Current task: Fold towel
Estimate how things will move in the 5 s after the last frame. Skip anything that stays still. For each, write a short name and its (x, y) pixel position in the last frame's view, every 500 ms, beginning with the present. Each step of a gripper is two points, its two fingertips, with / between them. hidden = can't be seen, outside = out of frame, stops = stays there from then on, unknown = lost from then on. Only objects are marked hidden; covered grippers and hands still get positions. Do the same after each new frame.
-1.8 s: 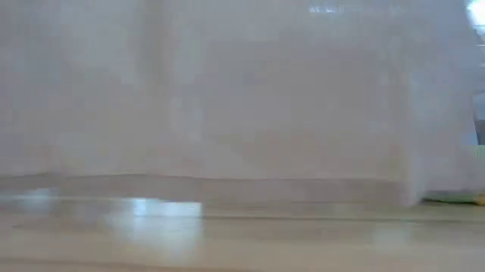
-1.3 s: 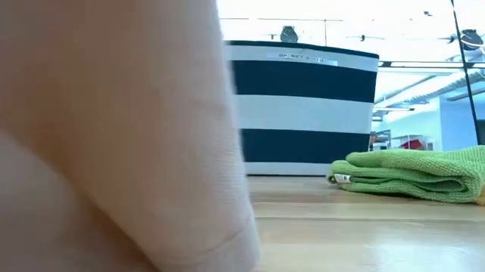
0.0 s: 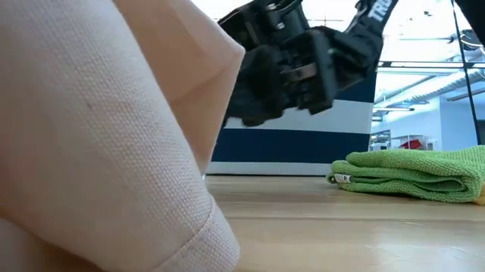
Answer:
robot's left gripper: outside outside outside outside outside outside outside (182, 6)/(182, 6) (179, 10)/(179, 10) (169, 11)/(169, 11) (154, 1)/(154, 1)
robot's right gripper: (177, 101)/(156, 111) (180, 124)/(178, 124) (249, 26)/(249, 26) outside outside outside outside outside (211, 80)/(196, 85) (227, 149)/(215, 150) (222, 153)/(215, 152)

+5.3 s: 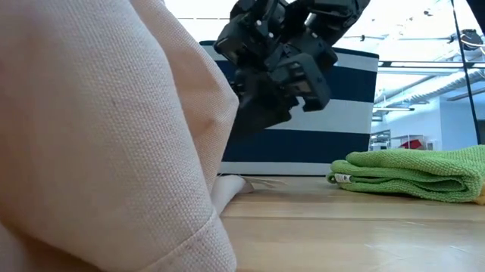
pale pink towel: (111, 138) (111, 138) (109, 140) (110, 138) (124, 133) (140, 110) (206, 111) (226, 113) (215, 115) (205, 117) (209, 142)
robot's left gripper: outside outside outside (136, 3)/(136, 3) (122, 17)/(122, 17) outside outside outside outside outside (182, 41)/(182, 41)
robot's right gripper: (217, 140)/(203, 140) (216, 161)/(204, 157) (213, 195)/(199, 190) (217, 191)/(216, 191) (267, 69)/(267, 69) outside outside outside outside outside (304, 48)/(304, 48)

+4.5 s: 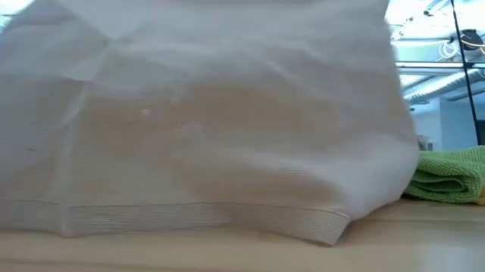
pale pink towel: (205, 117) (209, 142) (213, 167) (216, 181) (216, 181) (216, 181) (224, 170) (233, 171) (244, 183) (246, 186) (258, 186)
robot's left gripper: outside (182, 41)/(182, 41) (184, 65)/(181, 70) (164, 65)/(153, 63) (158, 117)/(135, 118) (185, 167)/(161, 174) (222, 210)/(207, 221) (226, 211)/(210, 222) (226, 211)/(210, 222) (216, 185)/(198, 193) (136, 141)/(112, 144)
robot's right gripper: outside (304, 48)/(304, 48) (319, 59)/(310, 55) (336, 45)/(312, 53) (370, 127)/(322, 132) (367, 203)/(322, 191) (344, 158)/(340, 157) (348, 56)/(340, 57) (448, 166)/(402, 166) (449, 224)/(414, 219) (480, 209)/(479, 209)

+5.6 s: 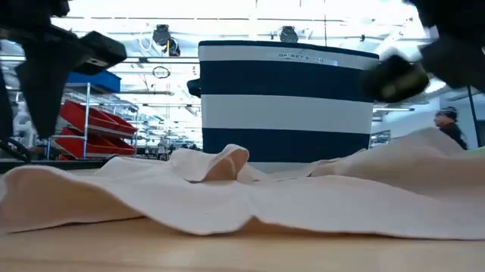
pale pink towel: (250, 193) (250, 193) (250, 193) (251, 192) (255, 187) (255, 180) (255, 173) (271, 178) (290, 185) stops
robot's left gripper: (52, 136)/(12, 137) (24, 143)/outside (50, 178)/(10, 187) (98, 171)/(71, 182) (110, 173)/(86, 183) (120, 172)/(98, 182) (129, 155)/(108, 164) (128, 67)/(108, 66) (115, 70)/(92, 66) (114, 70)/(91, 66) (123, 129)/(101, 132)
robot's right gripper: outside (359, 27)/(308, 44) (251, 124)/(226, 123) (201, 95)/(183, 99) (175, 165)/(162, 162) (193, 199)/(182, 194) (191, 157)/(191, 157) (214, 123)/(214, 123) (246, 155)/(228, 155) (298, 114)/(262, 121) (285, 146)/(256, 146)

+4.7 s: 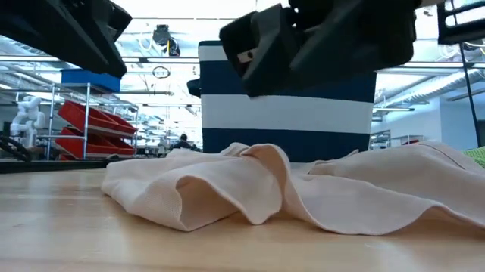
pale pink towel: (292, 187) (292, 187) (292, 184) (294, 180) (295, 167) (273, 148) (246, 138) (256, 153) (264, 166) stops
robot's left gripper: (123, 72)/(103, 68) (133, 143)/(107, 147) (125, 134)/(93, 133) (158, 177)/(123, 196) (182, 177)/(165, 190) (170, 131)/(169, 131) (160, 28)/(160, 28) (198, 105)/(188, 108) (176, 90)/(160, 91) (113, 92)/(84, 79) (118, 187)/(96, 192)
robot's right gripper: (287, 82)/(250, 90) (280, 162)/(257, 159) (271, 157)/(271, 157) (277, 131)/(277, 131) (274, 105)/(274, 105) (299, 122)/(299, 122) (301, 125)/(301, 125) (319, 135)/(311, 135) (313, 120)/(304, 120) (297, 100)/(288, 100) (295, 97)/(281, 98)

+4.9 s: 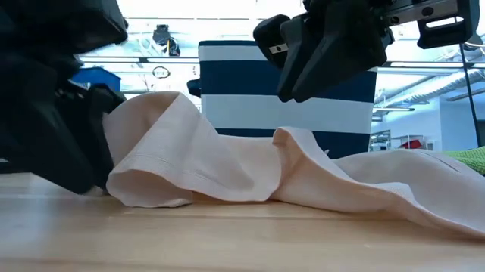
pale pink towel: (264, 166) (267, 165) (269, 163) (266, 162) (258, 158) (242, 165) (227, 172) (237, 172) (240, 164) (229, 153) (223, 155)
robot's left gripper: (112, 183)/(88, 187) (155, 171)/(141, 176) (175, 161)/(173, 162) (147, 151)/(147, 151) (99, 84)/(99, 84) (61, 85)/(8, 66) (57, 181)/outside (110, 194)/(82, 208) (61, 168)/(60, 169) (55, 93)/(55, 93) (44, 91)/(41, 91)
robot's right gripper: (294, 97)/(282, 98) (297, 97)/(280, 98) (299, 99)/(282, 101) (305, 152)/(287, 149) (308, 164)/(291, 161) (312, 167)/(295, 164) (317, 169)/(299, 167) (319, 171)/(302, 169) (323, 173)/(305, 171) (379, 181)/(352, 181) (478, 202)/(428, 202)

